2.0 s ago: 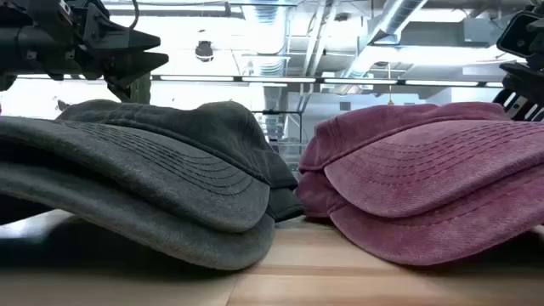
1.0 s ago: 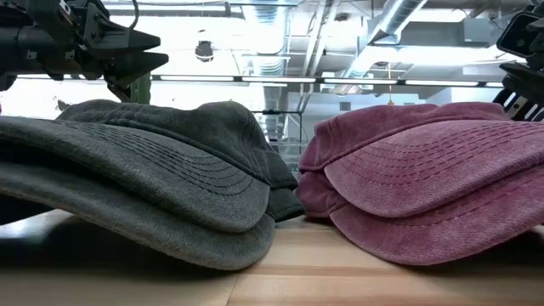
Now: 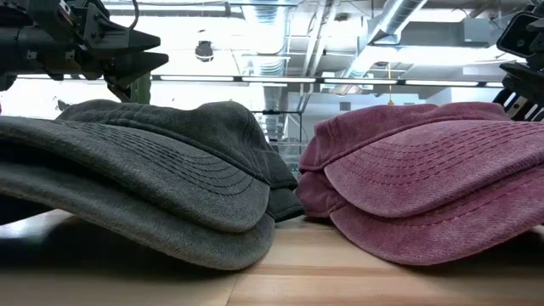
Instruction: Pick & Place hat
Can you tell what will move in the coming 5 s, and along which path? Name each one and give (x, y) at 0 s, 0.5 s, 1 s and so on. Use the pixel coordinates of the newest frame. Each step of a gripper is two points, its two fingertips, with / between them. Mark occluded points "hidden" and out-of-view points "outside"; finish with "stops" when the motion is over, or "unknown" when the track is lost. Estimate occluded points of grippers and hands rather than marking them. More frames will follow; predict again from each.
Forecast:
robot's left gripper: (167, 56)/(159, 42) (167, 56)/(159, 42) (167, 56)/(159, 42) (167, 56)/(159, 42) (166, 31)/(157, 13) (184, 70)/(178, 54) (245, 43)/(237, 25) (203, 38)/(198, 16) (187, 72)/(182, 51) (175, 76)/(166, 50) (194, 99)/(188, 85)
robot's right gripper: (534, 31)/(506, 67) (534, 31)/(506, 67) (534, 31)/(506, 67) (534, 31)/(506, 67) (536, 32)/(502, 64) outside/(478, 14) (483, 18)/(457, 38) (481, 40)/(456, 57) (463, 47)/(444, 63) (469, 48)/(448, 64) (468, 50)/(447, 66)

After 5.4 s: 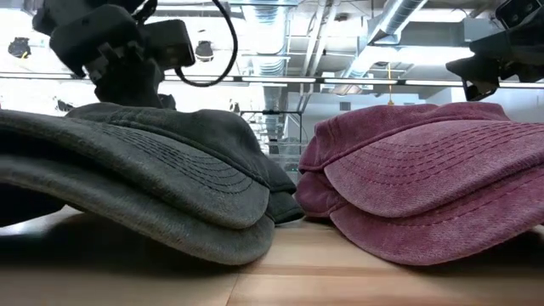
dark gray baseball cap: (152, 156) (153, 156) (153, 156) (152, 157) (156, 136) (162, 110) (170, 81) (191, 44) (212, 7) (220, 0) (225, 0)
robot's left gripper: (182, 148)/(174, 141) (182, 97)/(179, 91) (190, 102)/(187, 97) (186, 137)/(178, 123) (182, 139)/(181, 138) (198, 55)/(197, 53) outside outside outside outside outside
robot's right gripper: (469, 50)/(447, 66) (468, 50)/(447, 66) (468, 50)/(447, 66) (468, 51)/(447, 67) (468, 50)/(447, 66) (468, 50)/(447, 66) (468, 50)/(447, 67) (468, 50)/(447, 66) (461, 27)/(442, 47) (461, 4)/(440, 27) outside/(423, 12)

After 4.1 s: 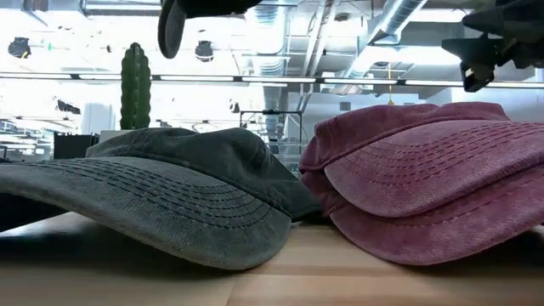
dark gray baseball cap: (217, 0) (221, 0) (226, 0) (230, 0) (234, 0) (237, 0) (238, 0) (239, 0) (245, 0) (247, 2) (250, 10)
robot's right gripper: (461, 23)/(442, 44) outside/(438, 24) outside/(416, 6) outside outside outside outside outside outside outside outside

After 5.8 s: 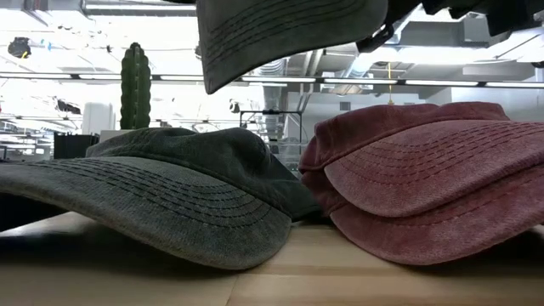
dark gray baseball cap: (268, 2) (264, 6) (257, 21) (257, 23) (257, 25) (262, 28) (281, 37) (297, 48) (297, 53) (294, 48) (278, 60)
robot's right gripper: outside outside outside outside outside outside (331, 41)/(331, 41) (336, 60)/(336, 60) (337, 60)/(337, 60) (333, 54)/(333, 54) (309, 68)/(309, 68)

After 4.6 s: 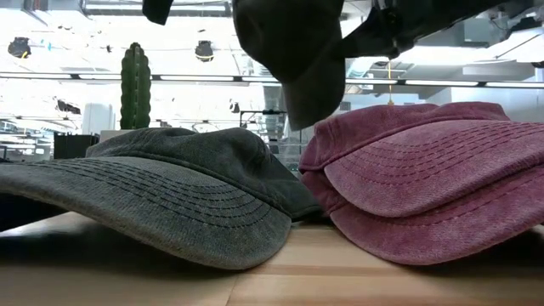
dark gray baseball cap: (293, 47) (275, 64) (231, 85) (225, 94) (219, 104) (212, 113) stops
robot's left gripper: outside outside outside outside outside outside outside outside outside (105, 18)/outside outside
robot's right gripper: (331, 54)/(331, 54) (303, 76)/(303, 76) (261, 101)/(261, 102) (251, 133)/(251, 133) (252, 136)/(254, 135) (249, 133)/(255, 130) (269, 98)/(278, 95) (333, 29)/(337, 39) outside/(383, 9) outside outside

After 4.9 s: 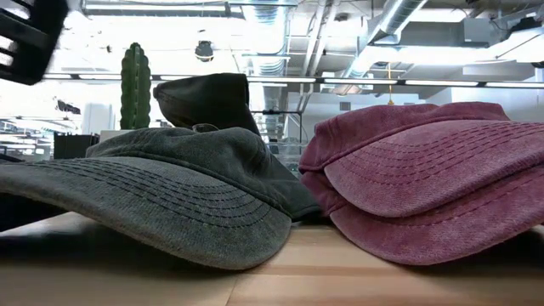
robot's left gripper: outside outside outside outside (135, 108)/(130, 98) (111, 89)/(110, 75) (99, 127)/(99, 123) (94, 149)/(93, 146) (117, 140)/(109, 135) (133, 148)/(129, 143) (127, 137)/(126, 135)

